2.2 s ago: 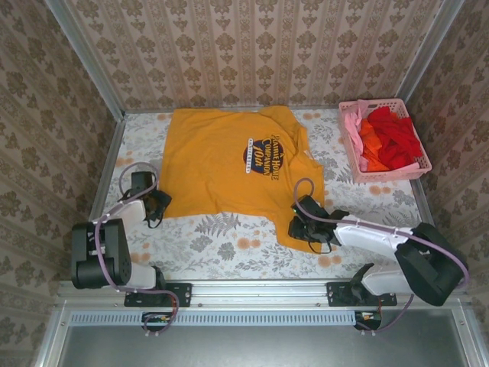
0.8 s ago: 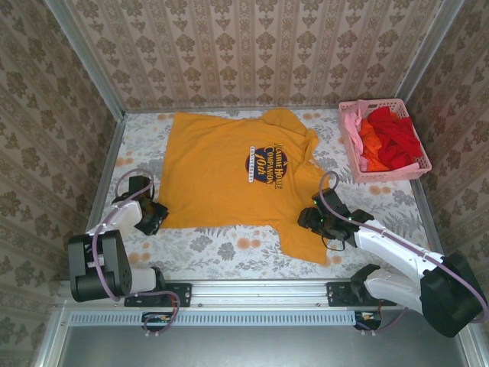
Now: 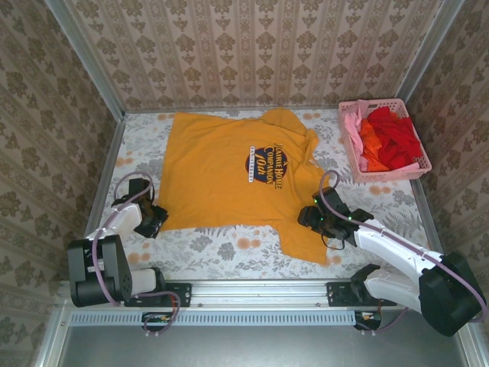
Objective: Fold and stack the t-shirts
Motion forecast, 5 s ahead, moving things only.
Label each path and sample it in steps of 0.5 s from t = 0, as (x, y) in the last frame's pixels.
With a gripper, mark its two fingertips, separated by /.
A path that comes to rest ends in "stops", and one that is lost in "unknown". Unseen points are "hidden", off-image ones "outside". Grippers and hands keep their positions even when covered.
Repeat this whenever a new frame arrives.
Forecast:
robot's left gripper: (157, 231)/(162, 222) (154, 232)/(159, 224) (156, 233)/(157, 232) (157, 232)/(157, 232) (157, 232)/(157, 232) (156, 232)/(156, 232) (152, 210)/(152, 210) (154, 212)/(154, 212) (159, 212)/(159, 212) stops
robot's right gripper: (303, 217)/(317, 224) (303, 218)/(317, 224) (307, 216)/(322, 223) (320, 225)/(329, 230) (318, 231)/(327, 236) (324, 225)/(325, 225) (330, 209)/(330, 209) (329, 210)/(329, 211) (318, 197)/(334, 204) (330, 214)/(342, 223) (334, 220)/(336, 222)

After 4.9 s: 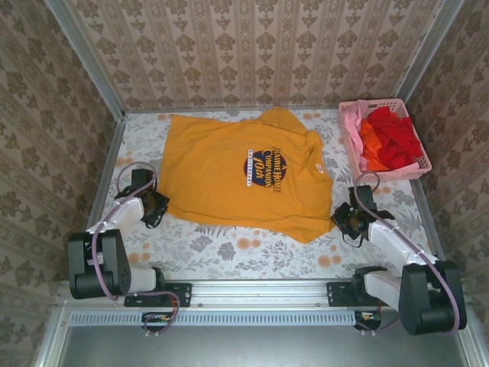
robot's right gripper: (335, 219)/(338, 222) (333, 226)/(333, 226) (326, 233)/(329, 236) (299, 231)/(300, 231) (293, 249)/(296, 248) (290, 250)/(290, 250) (279, 266)/(279, 266) (300, 214)/(307, 216) (310, 191)/(317, 195) (309, 175)/(318, 179) (325, 218)/(336, 224)

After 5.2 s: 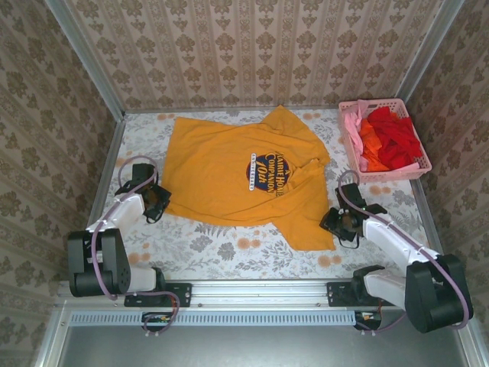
orange printed t-shirt: (249, 174) (249, 175) (250, 177) (251, 178) (251, 178) (251, 177) (251, 177) (248, 167) (247, 161) stops
robot's left gripper: (164, 204)/(164, 204) (165, 204)/(165, 204) (162, 204)/(162, 204) (163, 205)/(163, 205) (164, 205)/(164, 205) (165, 205)/(165, 205) (165, 204)/(165, 204) (161, 192)/(161, 192) (159, 176)/(159, 176) (158, 165)/(158, 165) (162, 163)/(162, 163)
robot's right gripper: (325, 225)/(333, 230) (325, 225)/(325, 225) (332, 230)/(332, 230) (323, 239)/(335, 249) (322, 236)/(336, 241) (326, 241)/(326, 241) (329, 233)/(329, 233) (333, 207)/(333, 207) (335, 182)/(335, 183) (331, 166)/(331, 166) (329, 163)/(329, 163)

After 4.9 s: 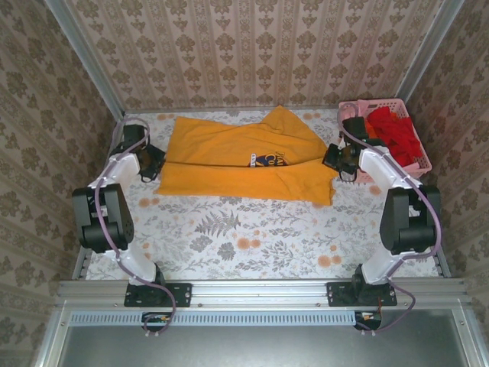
orange printed t-shirt: (248, 158) (248, 157) (248, 156) (248, 156) (247, 162) (246, 169) stops
robot's left gripper: (162, 164)/(162, 164) (163, 161)/(163, 161) (163, 162)/(165, 159) (175, 172)/(188, 155) (173, 191)/(185, 174) (169, 208)/(183, 190) (165, 204)/(182, 187) (166, 202)/(183, 186) stops
robot's right gripper: (329, 163)/(329, 163) (329, 161)/(329, 161) (325, 151)/(331, 154) (313, 164)/(327, 168) (312, 190)/(323, 195) (301, 187)/(317, 186) (282, 191)/(287, 188) (283, 192)/(290, 188) (287, 191)/(288, 190) (280, 182)/(281, 182) (272, 185)/(272, 185)

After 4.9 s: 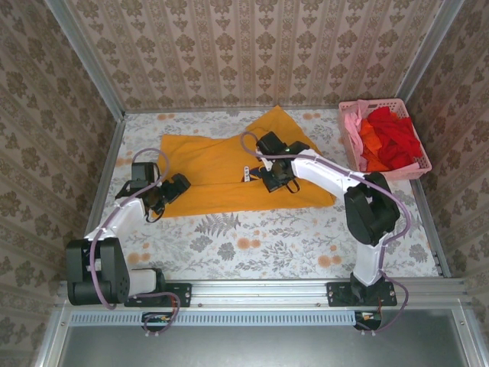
orange printed t-shirt: (246, 169) (246, 169) (246, 171) (247, 181) (247, 187) stops
robot's left gripper: (168, 201)/(186, 185) (169, 200)/(187, 185) (180, 192)/(198, 178) (179, 210)/(198, 196) (164, 179)/(187, 166) (157, 158)/(167, 151) (159, 155)/(168, 151) (162, 156)/(167, 153) (161, 155)/(167, 152) (164, 151)/(165, 151) (165, 154)/(165, 154)
robot's right gripper: (273, 183)/(274, 183) (271, 187)/(283, 183) (294, 183)/(304, 183) (300, 204)/(310, 205) (292, 179)/(305, 179) (282, 169)/(296, 170) (281, 170)/(295, 171) (281, 170)/(295, 171) (281, 171)/(295, 172) (280, 171)/(294, 172) (300, 132)/(309, 133)

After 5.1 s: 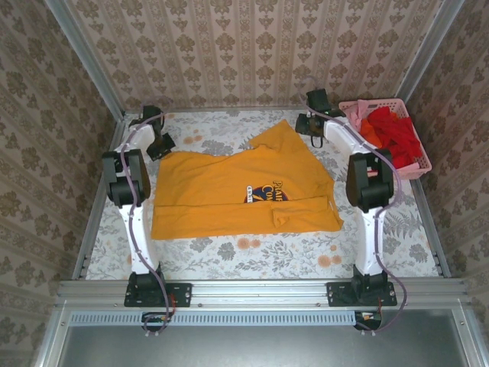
orange printed t-shirt: (248, 190) (248, 190) (248, 190) (247, 187) (247, 188) (247, 194) (247, 202) (247, 208) stops
robot's left gripper: (166, 155)/(166, 155) (167, 155)/(167, 155) (168, 155)/(168, 155) (161, 144)/(161, 144) (159, 151)/(159, 151) (156, 163)/(156, 163) (148, 182)/(148, 182) (152, 206)/(152, 206) (149, 214)/(157, 207) (168, 203)/(185, 192) (171, 204)/(188, 192)
robot's right gripper: (300, 127)/(309, 128) (292, 135)/(300, 136) (294, 136)/(294, 136) (301, 115)/(301, 115) (307, 126)/(307, 126) (318, 137)/(318, 137) (326, 161)/(327, 161) (329, 192)/(329, 192) (320, 200)/(334, 202) (284, 193)/(297, 191) (283, 194)/(284, 194)

